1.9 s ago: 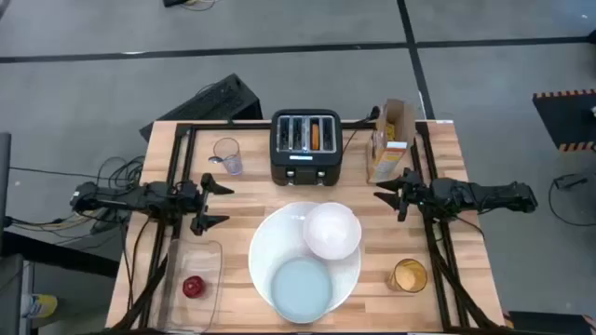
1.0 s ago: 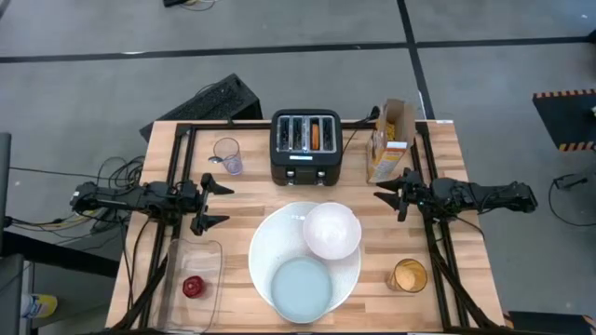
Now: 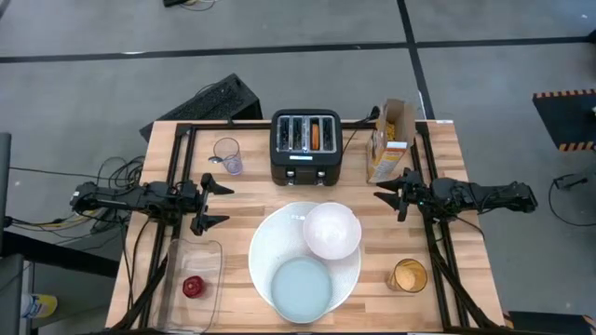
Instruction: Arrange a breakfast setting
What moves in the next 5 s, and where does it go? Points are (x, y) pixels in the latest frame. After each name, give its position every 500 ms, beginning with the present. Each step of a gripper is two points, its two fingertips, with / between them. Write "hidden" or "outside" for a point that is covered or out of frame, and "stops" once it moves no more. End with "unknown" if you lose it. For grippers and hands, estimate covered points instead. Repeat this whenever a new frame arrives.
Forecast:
robot's left gripper: (234, 192)/(230, 217) (233, 187)/(231, 212) (220, 166)/(227, 188) (203, 147)/(220, 165) (203, 143)/(221, 163) (212, 144)/(227, 167) (209, 143)/(221, 167) (214, 150)/(221, 173) (214, 147)/(220, 169) (215, 150)/(219, 164) (216, 151)/(219, 161)

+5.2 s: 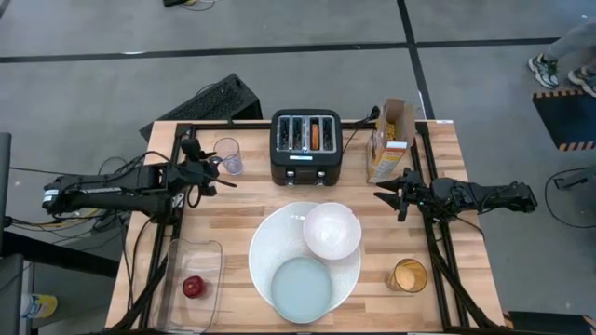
spoon with blue patterned handle: (224, 164) (224, 164) (224, 163) (224, 160) (221, 149) (221, 149) (238, 181) (245, 213) (251, 235) (257, 243) (263, 249)
robot's left gripper: (216, 152)/(219, 160) (217, 155)/(218, 157) (217, 155)/(217, 155) (216, 151)/(216, 151) (208, 140)/(208, 140) (203, 134)/(203, 134) (227, 163)/(227, 163) (244, 192)/(244, 192) (255, 212)/(255, 212) (266, 221)/(266, 221) (279, 225)/(279, 225)

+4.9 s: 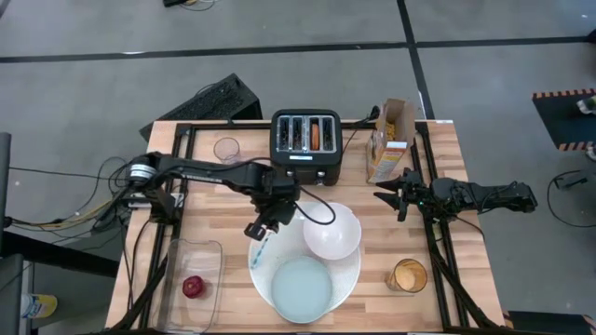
spoon with blue patterned handle: (263, 248) (265, 253) stops
robot's left gripper: (276, 225)/(276, 225) (282, 227)/(282, 227) (282, 226)/(282, 227) (283, 226)/(281, 228) (280, 219)/(279, 221) (257, 205)/(256, 208) (226, 211)/(226, 214) (206, 240)/(207, 242) (187, 260)/(195, 270) (178, 277)/(189, 297) (186, 279)/(197, 300)

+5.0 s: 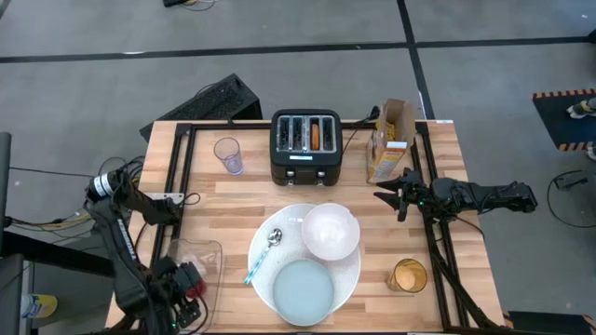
red apple: (194, 287) (197, 291) (202, 296) (203, 297) (203, 297) (204, 298) (204, 298) (204, 298) (204, 299) stops
robot's left gripper: (186, 279)/(197, 300) (191, 279)/(202, 299) (193, 282)/(204, 301) (189, 289)/(205, 302) (188, 294)/(208, 298) (192, 289)/(210, 296) (202, 278)/(200, 303) (204, 282)/(191, 306) (206, 285)/(194, 308) stops

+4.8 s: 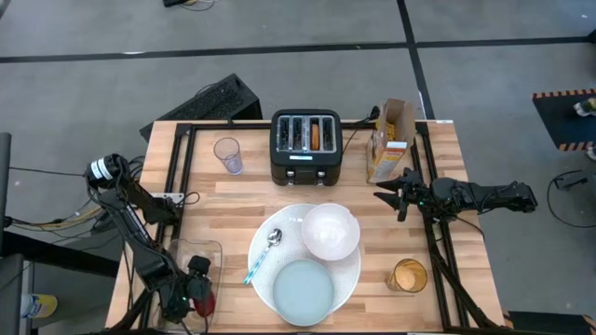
robot's left gripper: (207, 287)/(195, 309) (203, 294)/(196, 308) (200, 294)/(188, 314) (205, 295)/(185, 320) (219, 294)/(197, 315) (214, 292)/(197, 319) (202, 294)/(212, 315) (201, 297)/(218, 310) (195, 302)/(214, 312) (197, 298)/(217, 306) (203, 300)/(223, 307)

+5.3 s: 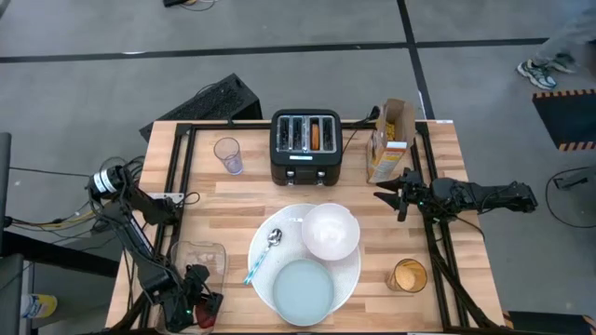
red apple: (205, 314) (204, 315) (203, 310) (210, 289) (232, 263) (260, 259) (275, 263) (286, 269) (287, 274) (287, 278) (284, 285)
robot's left gripper: (201, 301)/(220, 308) (201, 305)/(215, 310) (202, 301)/(216, 306) (199, 281)/(210, 286) (231, 250)/(239, 257) (261, 244)/(267, 259) (279, 252)/(282, 272) (289, 255)/(289, 276) (291, 262)/(290, 283) stops

